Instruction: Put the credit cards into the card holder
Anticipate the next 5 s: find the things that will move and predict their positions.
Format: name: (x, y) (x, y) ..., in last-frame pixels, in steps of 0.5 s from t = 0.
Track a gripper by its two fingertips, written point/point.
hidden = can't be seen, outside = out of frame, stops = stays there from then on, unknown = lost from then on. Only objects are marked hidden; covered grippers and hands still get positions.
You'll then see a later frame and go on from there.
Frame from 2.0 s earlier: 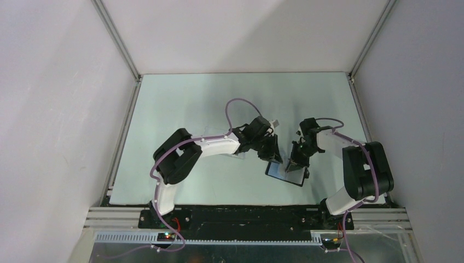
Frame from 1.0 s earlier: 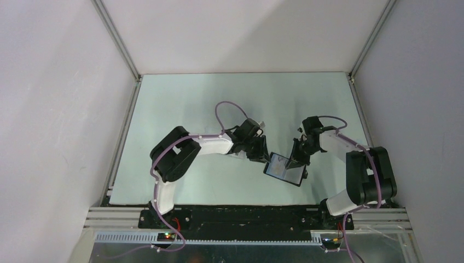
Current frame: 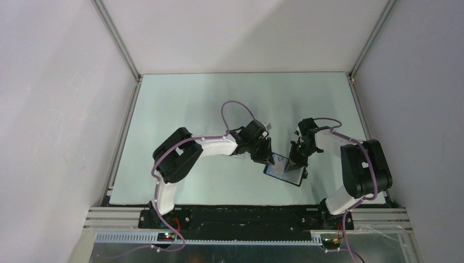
silver credit card: (279, 165) (280, 164) (282, 162) (287, 165) (293, 171) stops
robot's left gripper: (270, 164)/(274, 163) (273, 164)/(275, 164) (279, 166)/(280, 166) (282, 165)/(286, 165) (292, 173)/(297, 173) (285, 170)/(293, 171) (249, 142)/(257, 141) (220, 144)/(228, 143) (224, 146)/(229, 145) (233, 145)/(233, 145) (233, 146)/(234, 146)
robot's right gripper: (285, 171)/(285, 171) (285, 171)/(285, 171) (285, 170)/(285, 170) (293, 157)/(293, 157) (300, 154)/(300, 154) (299, 156)/(299, 156) (281, 156)/(283, 156) (253, 144)/(256, 145) (242, 143)/(246, 144) stops

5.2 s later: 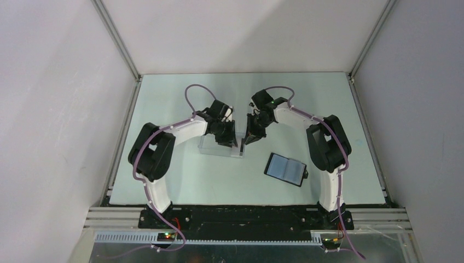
silver credit card with black stripe: (238, 146) (238, 146) (238, 146) (238, 146) (238, 146) (238, 147) (239, 147) (239, 147) (239, 147) (237, 139) (243, 131)
robot's left gripper: (233, 146)/(237, 146) (233, 145)/(236, 145) (232, 145)/(238, 145) (233, 147)/(235, 147) (233, 147)/(235, 147) (233, 146)/(236, 147) (234, 147)/(237, 147) (238, 143)/(243, 143) (239, 146)/(241, 146) (236, 143)/(236, 143) (242, 133)/(242, 133)
robot's right gripper: (245, 144)/(245, 144) (245, 143)/(245, 144) (245, 143)/(245, 144) (245, 143)/(245, 144) (245, 144)/(245, 144) (245, 143)/(245, 144) (245, 143)/(246, 143) (246, 143)/(246, 144) (246, 143)/(246, 144) (242, 138)/(251, 140) (259, 129)/(267, 133)

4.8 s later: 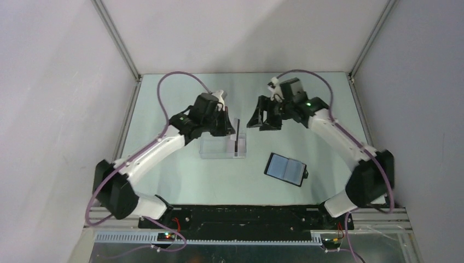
silver credit card with black stripe: (235, 129) (252, 133) (255, 130) (255, 130) (255, 130) (263, 131) (286, 150) (289, 159) (292, 163) stops
robot's left gripper: (234, 132)/(234, 132) (250, 135)/(250, 135) (252, 132)/(252, 132) (252, 132)/(252, 132) (252, 132)/(252, 132) (251, 134)/(254, 133) (262, 152)/(267, 149) (260, 159)/(267, 158) (263, 162)/(266, 162) stops
robot's right gripper: (248, 126)/(259, 129) (263, 133)/(267, 136) (259, 134)/(259, 135) (267, 129)/(267, 130) (258, 133)/(258, 133) (265, 135)/(265, 135) (288, 153)/(288, 153) (292, 163)/(292, 163) (293, 165)/(293, 165) stops

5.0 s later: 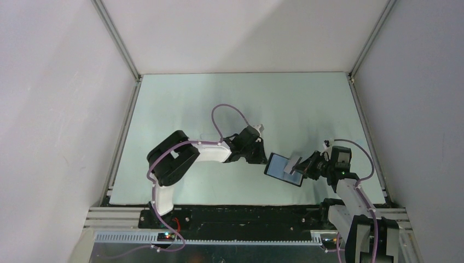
silver credit card with black stripe: (293, 163) (291, 166) (290, 167) (289, 167) (287, 167) (286, 167) (285, 167) stops
robot's left gripper: (266, 163)/(267, 163) (268, 163)/(269, 163) (268, 163)/(268, 163) (268, 163)/(268, 163) (269, 163)/(269, 163) (271, 162)/(271, 162) (271, 162)/(271, 162) (271, 162)/(271, 162) (267, 163)/(270, 163) (263, 163)/(269, 162) (276, 161)/(279, 161)
robot's right gripper: (294, 167)/(294, 167) (291, 169)/(291, 169) (287, 173)/(287, 173) (286, 173)/(286, 173) (286, 171)/(286, 171) (287, 169)/(288, 170) (281, 165)/(288, 170) (273, 162)/(283, 168) (271, 161)/(282, 168) (275, 165)/(289, 172) (284, 168)/(286, 169)

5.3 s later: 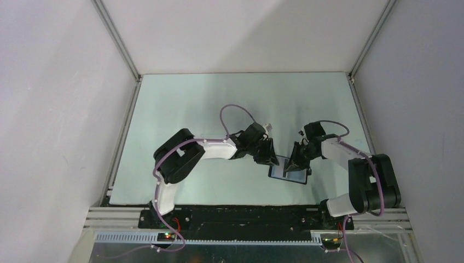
silver credit card with black stripe: (281, 167) (282, 165) (284, 166) (293, 169) (298, 171) stops
robot's left gripper: (275, 164)/(279, 164) (277, 165)/(280, 165) (284, 166)/(285, 165) (294, 164)/(297, 164) (301, 176)/(307, 176) (275, 148)/(283, 147) (222, 138)/(229, 135) (220, 146)/(226, 144) (225, 146)/(230, 145) (229, 147)/(231, 146) (231, 143)/(232, 143)
robot's right gripper: (285, 170)/(286, 170) (285, 171)/(286, 171) (286, 167)/(287, 168) (302, 144)/(305, 146) (306, 144)/(311, 147) (289, 144)/(300, 149) (253, 135)/(260, 136) (234, 138)/(234, 138) (240, 144)/(240, 144) stops

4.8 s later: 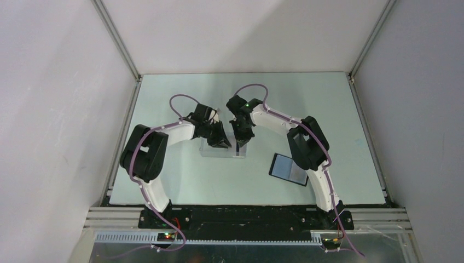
silver credit card with black stripe: (234, 147) (233, 145) (233, 145) (233, 144) (231, 138) (236, 137) (243, 142) (246, 142) (266, 142) (290, 150) (298, 157)
robot's left gripper: (230, 147)/(231, 146) (234, 142)/(236, 141) (234, 143)/(238, 141) (234, 142)/(234, 142) (229, 138)/(229, 138) (229, 135)/(229, 135) (243, 141)/(243, 141) (244, 142)/(244, 142) (248, 146)/(251, 143) (274, 156)/(277, 154) (263, 162)/(266, 161)
robot's right gripper: (240, 146)/(240, 146) (240, 145)/(240, 145) (239, 145)/(239, 145) (240, 144)/(240, 144) (232, 130)/(244, 130) (259, 129)/(269, 132) (255, 144)/(257, 146) (251, 145)/(251, 145) (265, 144)/(265, 144) (297, 154)/(297, 154) (299, 160)/(299, 160)

